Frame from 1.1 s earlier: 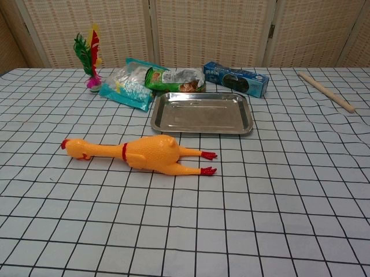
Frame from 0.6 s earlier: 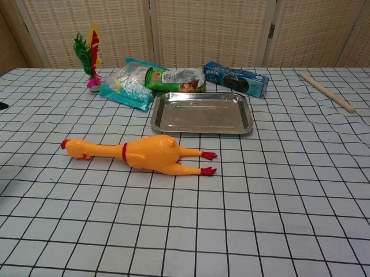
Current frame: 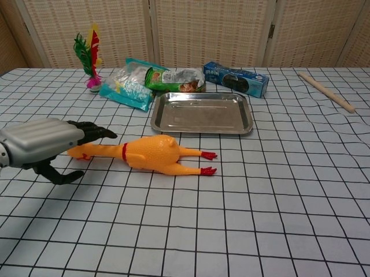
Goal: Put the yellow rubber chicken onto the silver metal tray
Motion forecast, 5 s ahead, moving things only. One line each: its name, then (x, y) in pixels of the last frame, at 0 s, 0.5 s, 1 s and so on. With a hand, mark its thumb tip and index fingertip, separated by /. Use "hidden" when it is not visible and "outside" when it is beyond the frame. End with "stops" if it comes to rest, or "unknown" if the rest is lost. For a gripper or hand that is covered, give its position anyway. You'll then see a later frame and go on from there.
yellow rubber chicken: (145, 154) (145, 154) (151, 141) (161, 124) (166, 116) (168, 112) (169, 111) (168, 113) (168, 111) (171, 112) (183, 116)
left robot hand: (84, 173)/(117, 136) (109, 171)/(139, 137) (120, 144)/(132, 128) (126, 129)/(139, 111) (130, 121)/(143, 102) (130, 117)/(143, 99) (128, 117)/(140, 98) (129, 117)/(141, 98) (127, 114)/(139, 95) (127, 114)/(139, 96) (136, 113)/(144, 99)
right robot hand: outside outside outside outside (234, 133)/(204, 75) (182, 131)/(165, 81) (184, 129)/(171, 86) (185, 135)/(164, 80) (179, 125)/(170, 86) (198, 120)/(186, 73) (261, 93)/(227, 21)

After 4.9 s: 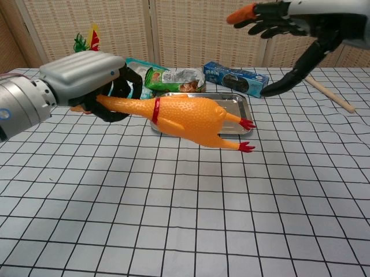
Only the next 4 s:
yellow rubber chicken: (176, 117) (201, 108) (203, 93) (215, 91) (215, 104) (220, 106) (220, 108) (220, 111) (220, 111)
left robot hand: (128, 114)/(136, 99) (162, 107)/(167, 95) (170, 96)/(175, 80) (184, 96)/(198, 62) (185, 111)/(200, 82) (194, 112)/(205, 90) (189, 101)/(206, 85) (188, 93)/(207, 76) (105, 99)/(123, 62)

